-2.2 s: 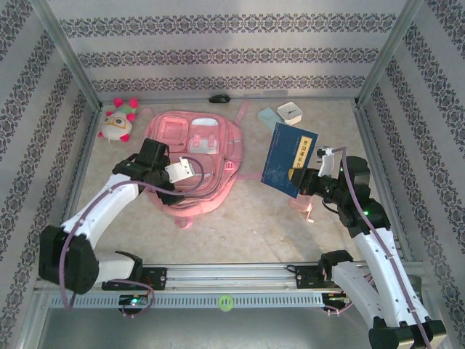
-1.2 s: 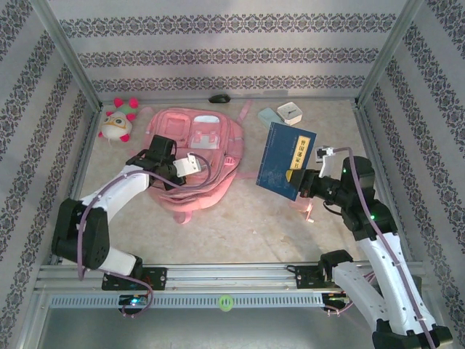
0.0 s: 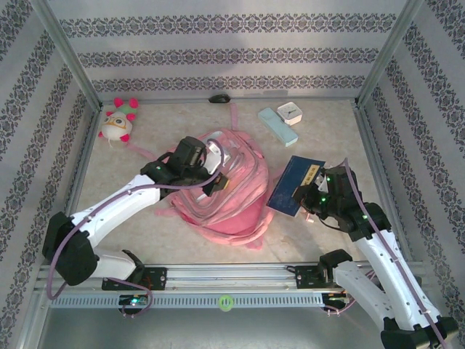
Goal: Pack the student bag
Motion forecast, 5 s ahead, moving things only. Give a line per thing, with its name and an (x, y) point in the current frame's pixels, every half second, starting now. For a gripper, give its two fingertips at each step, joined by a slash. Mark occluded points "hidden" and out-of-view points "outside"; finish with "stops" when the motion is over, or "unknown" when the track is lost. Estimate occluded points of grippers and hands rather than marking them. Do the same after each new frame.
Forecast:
pink backpack: (219, 186) (224, 185) (223, 182) (219, 178) (216, 175) (217, 176) (217, 177) (210, 179) (203, 180) (195, 183) (180, 188)
dark blue book: (296, 186) (275, 188) (262, 188) (255, 187) (249, 184) (234, 177) hidden hidden hidden hidden hidden
robot's left gripper: (228, 181)/(228, 181) (234, 173)/(234, 173) (233, 169)/(233, 169) (217, 153)/(217, 153) (215, 152)/(215, 152) (214, 152)/(214, 152) (216, 152)/(216, 152) (204, 155)/(204, 155) (198, 156)/(198, 156) (188, 173)/(188, 173) (182, 192)/(185, 195)
robot's right gripper: (294, 195)/(296, 196) (277, 198)/(278, 199) (245, 189)/(245, 190) (252, 191)/(252, 192) (251, 192)/(252, 193) (240, 186)/(241, 186) (218, 172)/(218, 173) (215, 167)/(221, 175) (233, 174)/(241, 182) (261, 163)/(273, 170) (260, 153)/(276, 158)

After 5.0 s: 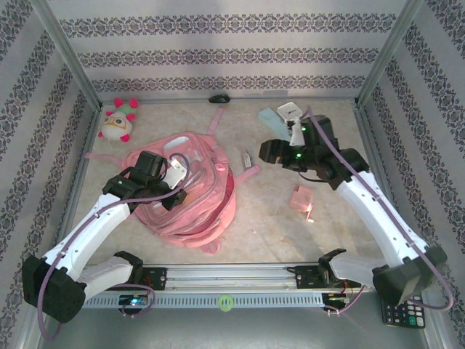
pink backpack: (180, 188) (182, 188) (182, 187) (213, 179) (214, 178) (216, 173) (219, 166) (221, 161) stops
robot's left gripper: (182, 192)/(185, 195) (169, 183)/(186, 186) (164, 202)/(178, 198) (192, 183)/(206, 180) (166, 179)/(181, 172) (164, 184)/(177, 178) (175, 181)/(186, 179) (172, 180)/(181, 178) (173, 188)/(182, 187) (178, 193)/(189, 196) (185, 188)/(194, 193)
robot's right gripper: (261, 152)/(276, 157) (219, 179)/(235, 180) (221, 195)/(228, 196) (238, 190)/(253, 188) (218, 227)/(221, 209) (225, 206)/(225, 205) (241, 181)/(241, 181) (244, 171)/(244, 170) (248, 165)/(248, 165) stops

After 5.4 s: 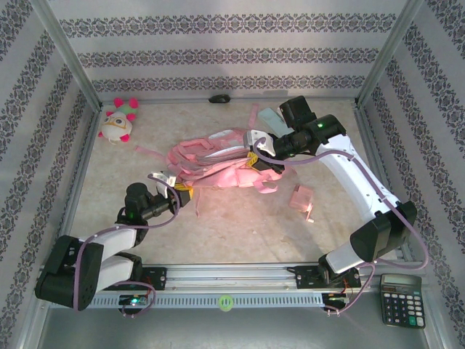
pink backpack: (224, 159) (218, 158) (212, 157) (212, 158) (219, 160) (219, 161) (213, 168) (218, 168) (218, 168) (218, 168) (214, 169)
robot's left gripper: (191, 187)/(193, 189) (195, 190)/(195, 190) (215, 196)/(217, 200) (194, 175)/(203, 203) (197, 172)/(201, 196) (197, 183)/(197, 183) (194, 193)/(194, 193) (197, 194)/(197, 194) (199, 192)/(199, 192) (201, 190)/(201, 190) (194, 196)/(194, 196)
robot's right gripper: (248, 164)/(248, 164) (242, 169)/(242, 168) (234, 167)/(234, 167) (240, 174)/(240, 174) (243, 178)/(243, 178) (246, 175)/(246, 175) (249, 181)/(257, 163) (216, 200)/(229, 198) (206, 193)/(221, 193) (221, 188)/(223, 188) (221, 200)/(221, 200)

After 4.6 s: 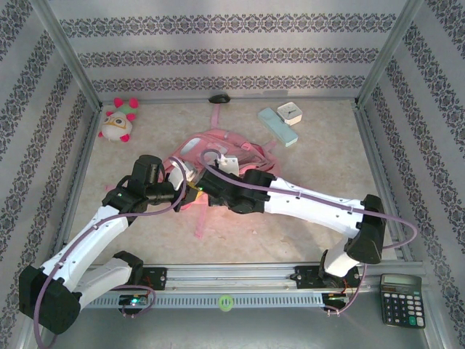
pink backpack: (218, 168) (214, 170) (209, 174) (201, 180) (195, 184) (191, 184) (188, 185) (187, 188) (187, 192) (188, 198) (192, 201)
robot's left gripper: (200, 191)/(200, 191) (193, 197)/(193, 197) (206, 193)/(210, 209) (200, 208)/(200, 208) (201, 204)/(204, 225) (208, 216)/(209, 216) (195, 213)/(197, 231) (216, 211)/(218, 220) (206, 226)/(206, 226) (205, 231)/(205, 231) (205, 219)/(205, 239)
robot's right gripper: (221, 189)/(222, 189) (220, 203)/(220, 203) (213, 210)/(213, 210) (230, 205)/(230, 205) (224, 218)/(224, 218) (222, 214)/(222, 214) (229, 215)/(229, 215) (222, 220)/(222, 220) (243, 197)/(243, 197) (244, 185)/(244, 185) (251, 176)/(259, 175)

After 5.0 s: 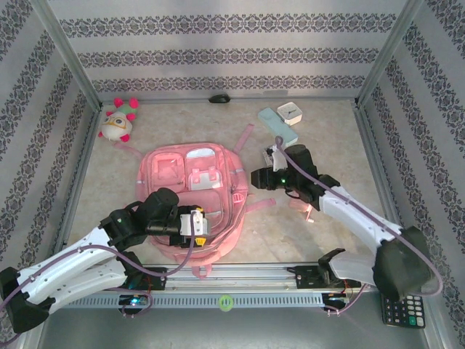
pink backpack: (192, 201) (191, 200) (193, 202) (195, 207) (196, 207) (197, 202) (198, 194) (200, 187) (201, 185) stops
robot's left gripper: (205, 218)/(205, 239) (202, 206)/(203, 232) (205, 215)/(205, 215) (200, 219)/(200, 219) (199, 218)/(199, 218) (200, 218)/(200, 218) (199, 199)/(199, 199) (209, 188)/(209, 188) (213, 185)/(213, 185) (215, 190)/(215, 190) (208, 176)/(213, 184)
robot's right gripper: (250, 177)/(259, 175) (244, 212)/(253, 207) (247, 205)/(259, 196) (242, 196)/(245, 179) (238, 201)/(236, 189) (237, 198)/(237, 197) (236, 192)/(236, 192) (225, 205)/(225, 205) (228, 190)/(239, 192) (224, 184)/(232, 190) (228, 182)/(228, 182)

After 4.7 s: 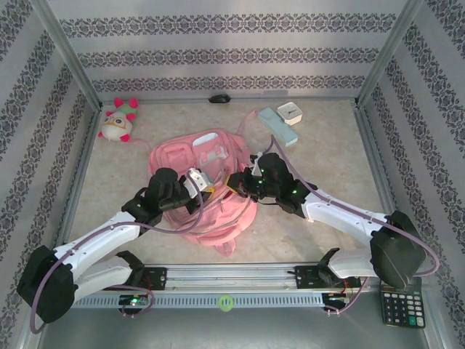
pink backpack: (203, 185) (205, 183) (206, 180) (207, 178) (207, 178) (212, 178) (218, 180) (221, 183) stops
robot's left gripper: (213, 188)/(213, 188) (197, 169)/(205, 178) (190, 199)/(200, 204) (204, 206)/(214, 208) (206, 203)/(206, 203) (187, 204)/(187, 204) (188, 205)/(195, 207) (202, 212)/(212, 217) (183, 193)/(197, 195) (168, 187)/(184, 188) (167, 189)/(183, 189)
robot's right gripper: (226, 183)/(226, 183) (227, 184)/(227, 184) (222, 181)/(222, 181) (220, 179)/(220, 179) (219, 177)/(219, 178) (232, 175)/(232, 175) (247, 175)/(248, 175) (247, 177)/(251, 183) (241, 194)/(250, 182) (218, 207)/(216, 188) (215, 211)/(210, 193)

